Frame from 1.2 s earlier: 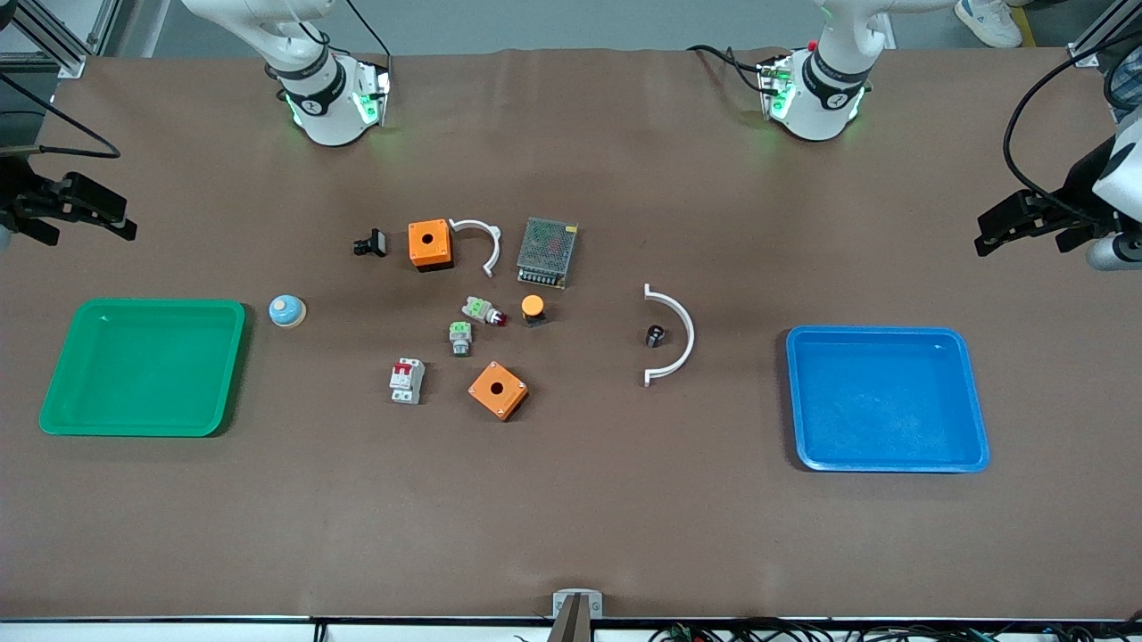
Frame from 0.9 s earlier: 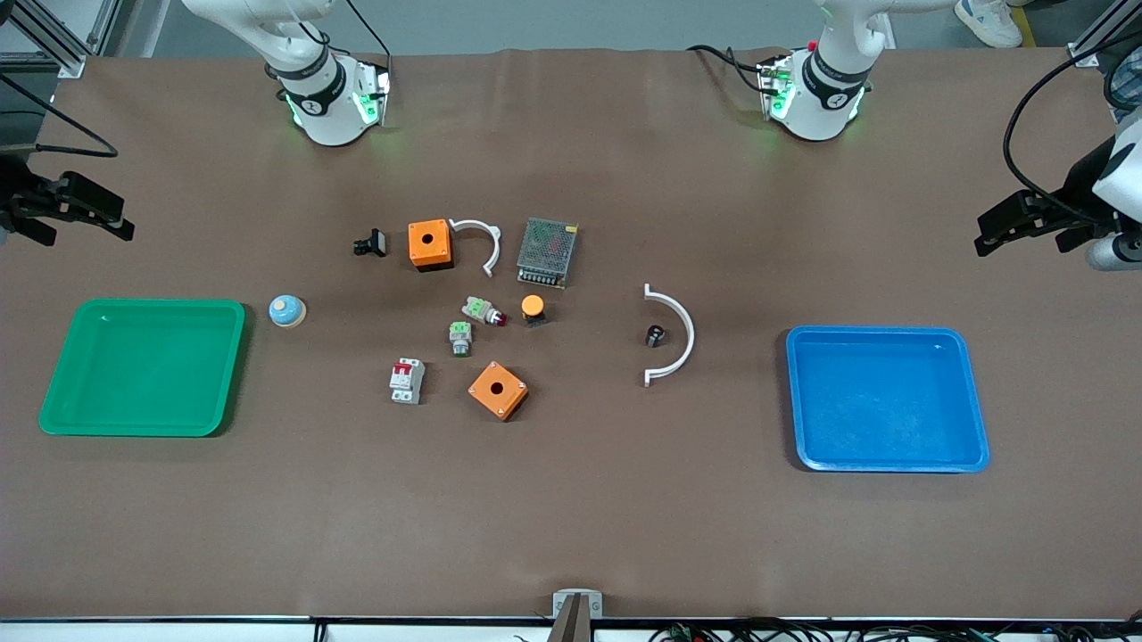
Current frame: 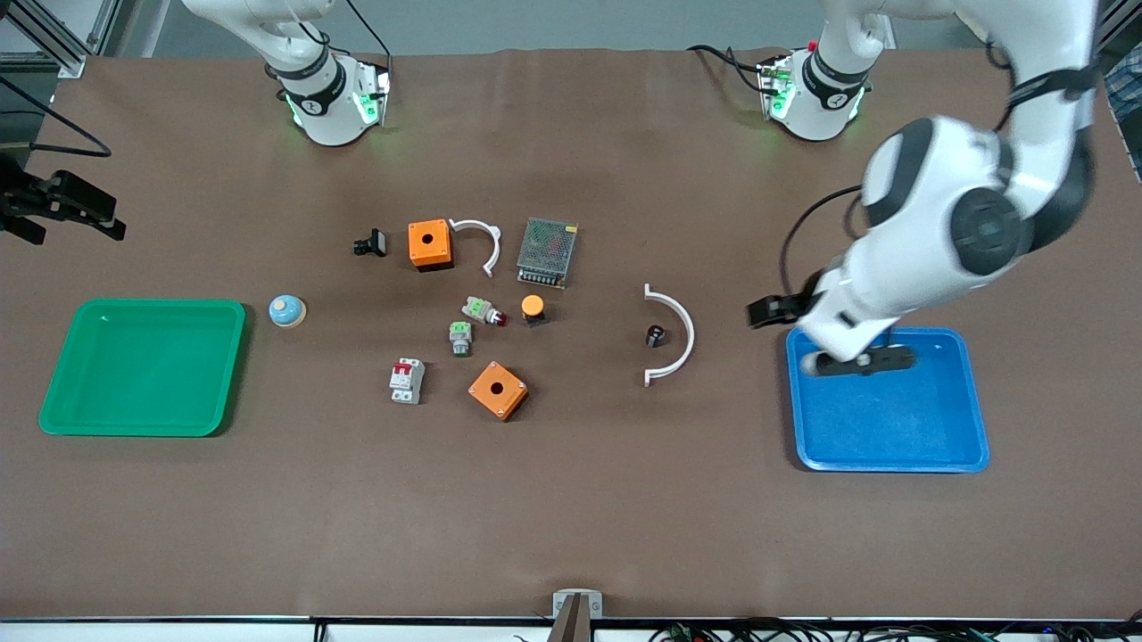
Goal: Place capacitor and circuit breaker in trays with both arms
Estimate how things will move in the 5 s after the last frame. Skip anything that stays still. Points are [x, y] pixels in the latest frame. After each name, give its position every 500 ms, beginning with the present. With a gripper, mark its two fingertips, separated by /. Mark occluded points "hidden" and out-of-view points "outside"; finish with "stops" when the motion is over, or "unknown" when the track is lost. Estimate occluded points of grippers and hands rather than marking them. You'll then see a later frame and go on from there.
small black capacitor: [655, 335] [655, 335] hidden hidden hidden hidden [749, 358] [799, 371] [868, 389] [876, 397] [876, 398]
white circuit breaker with red switches: [407, 380] [407, 380] [407, 380] [407, 380] [407, 380] [407, 380] [407, 382] [374, 388] [328, 393] [161, 378] [147, 373]
robot's left gripper: [757, 322]/[814, 318] [669, 344]/[720, 334] [641, 346]/[688, 333] [632, 345]/[677, 332] [638, 342]/[664, 334] [643, 342]/[659, 337] [715, 358]/[733, 353] [826, 382]/[845, 379] [871, 393]/[889, 390] [869, 399]/[886, 396] [871, 402]/[888, 399]
robot's right gripper: [46, 238]/[120, 234] [48, 242]/[122, 238] [109, 323]/[174, 320] [217, 347]/[273, 348] [341, 356]/[393, 358] [368, 385]/[415, 388] [382, 384]/[428, 386] [392, 381]/[421, 382] [338, 390]/[359, 392] [152, 380]/[174, 381] [129, 365]/[150, 366]

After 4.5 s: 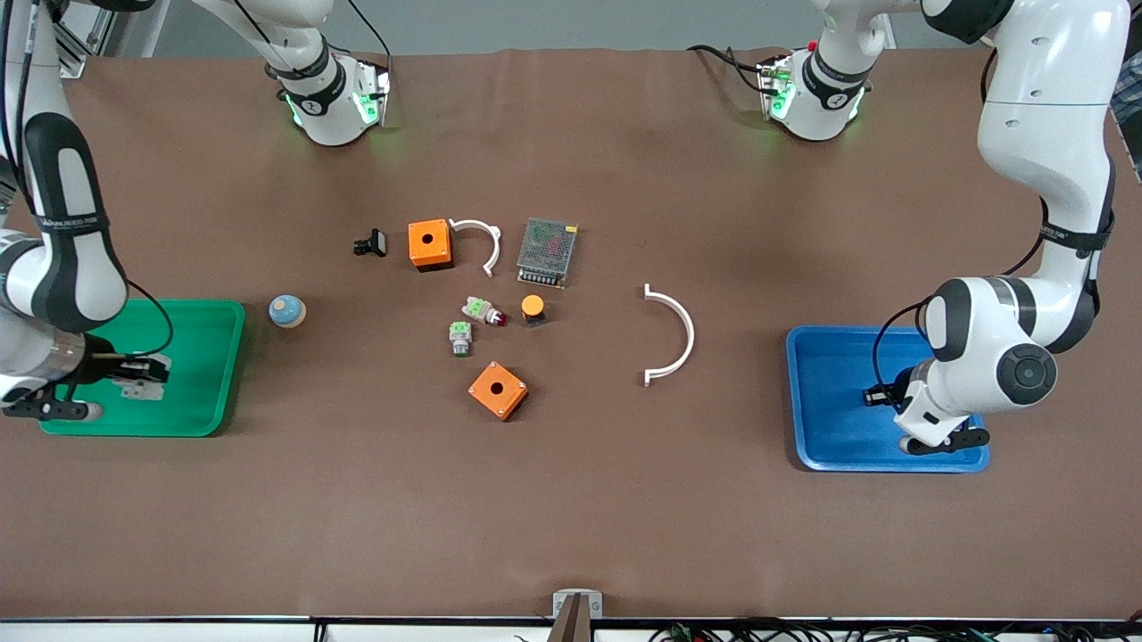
robot's left gripper: [869, 399]/[887, 396] [871, 402]/[888, 399] [875, 400]/[924, 395] [920, 328]/[981, 322] [953, 241]/[1021, 236] [981, 236]/[1054, 231] [989, 239]/[1063, 233] stops
robot's right gripper: [144, 377]/[166, 378] [131, 365]/[152, 366] [145, 365]/[165, 366] [137, 367]/[165, 368] [96, 374]/[146, 373] [98, 370]/[157, 369] [136, 346]/[198, 347] [122, 316]/[189, 316] [91, 315]/[160, 317] [82, 306]/[151, 309] [77, 294]/[145, 298]

